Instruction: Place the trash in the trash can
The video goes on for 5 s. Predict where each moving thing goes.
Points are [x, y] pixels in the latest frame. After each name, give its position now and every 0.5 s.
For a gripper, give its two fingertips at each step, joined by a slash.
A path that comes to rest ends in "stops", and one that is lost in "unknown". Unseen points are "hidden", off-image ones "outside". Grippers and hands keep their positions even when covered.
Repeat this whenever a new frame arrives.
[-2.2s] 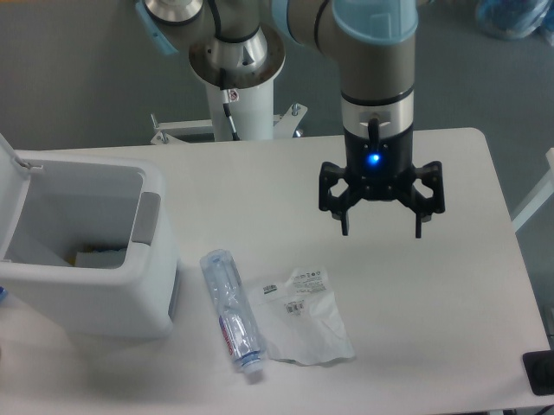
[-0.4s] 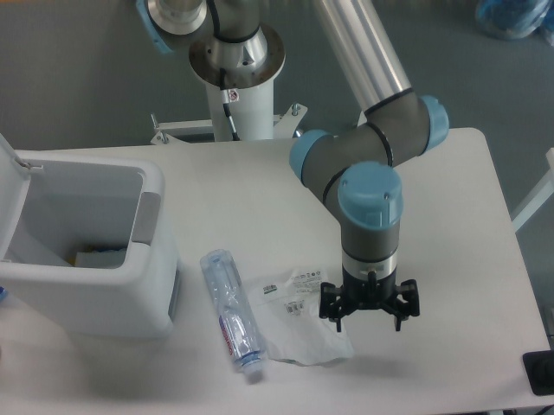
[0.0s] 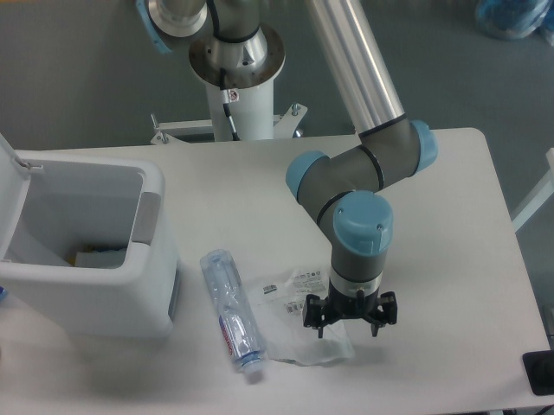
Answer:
white plastic wrapper: [303, 317] [303, 317] [303, 317] [303, 317] [303, 317] [301, 316] [299, 315] [305, 313] [313, 310] [288, 263] [147, 204]
gripper: [373, 331]/[323, 332] [363, 337]/[314, 340] [363, 341]/[315, 345] [363, 342]/[316, 347] [361, 343]/[315, 348] [349, 345]/[315, 348] [325, 346]/[323, 346] [327, 343]/[327, 343] [350, 338]/[350, 338] [321, 273]/[321, 273] [145, 200]/[145, 200]

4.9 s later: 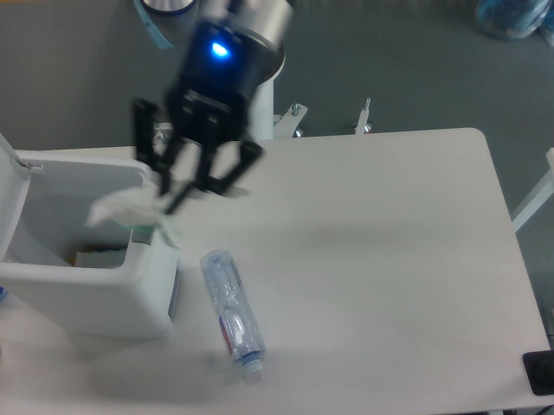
white plastic wrapper: [158, 207] [86, 191] [66, 207] [63, 216] [62, 217] [74, 221] [87, 224] [95, 227] stops
gripper: [157, 208]/[157, 208] [71, 195]/[71, 195] [47, 213]/[47, 213] [36, 223]/[36, 223] [39, 226]/[39, 226] [70, 237]/[22, 198] [126, 220]/[66, 183] [311, 248]/[246, 239] [349, 309]/[292, 316] [331, 369]/[278, 376] [317, 373]/[266, 380]

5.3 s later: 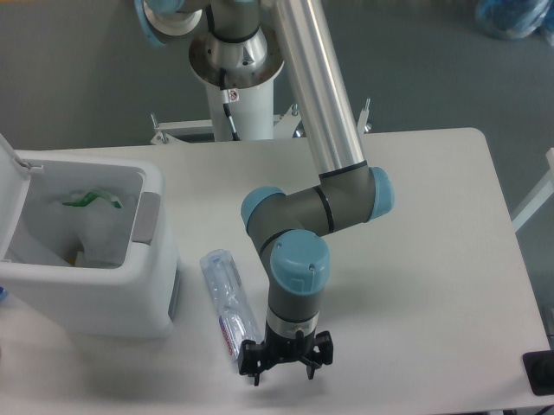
clear plastic bottle: [233, 311] [233, 311] [233, 311] [233, 311] [236, 311] [248, 313] [270, 309] [276, 257] [201, 162] [104, 168] [54, 186]
gripper: [308, 375]/[258, 381] [297, 377]/[246, 382] [287, 376]/[239, 383] [274, 374]/[239, 379] [262, 373]/[243, 376] [257, 376]/[248, 377] [289, 374]/[283, 375] [292, 316]/[285, 316] [215, 202]/[206, 200] [33, 191]/[23, 187] [18, 228]/[8, 224]

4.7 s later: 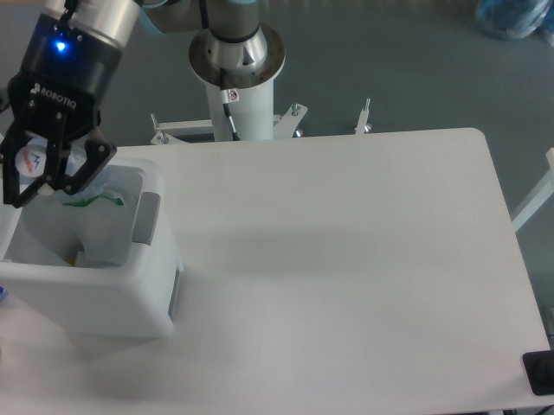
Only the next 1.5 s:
clear plastic bottle: [61, 171] [72, 197] [112, 222] [111, 225]
gripper: [19, 209]/[8, 204] [26, 252]/[14, 247] [88, 262]/[4, 230] [353, 257]/[277, 255]

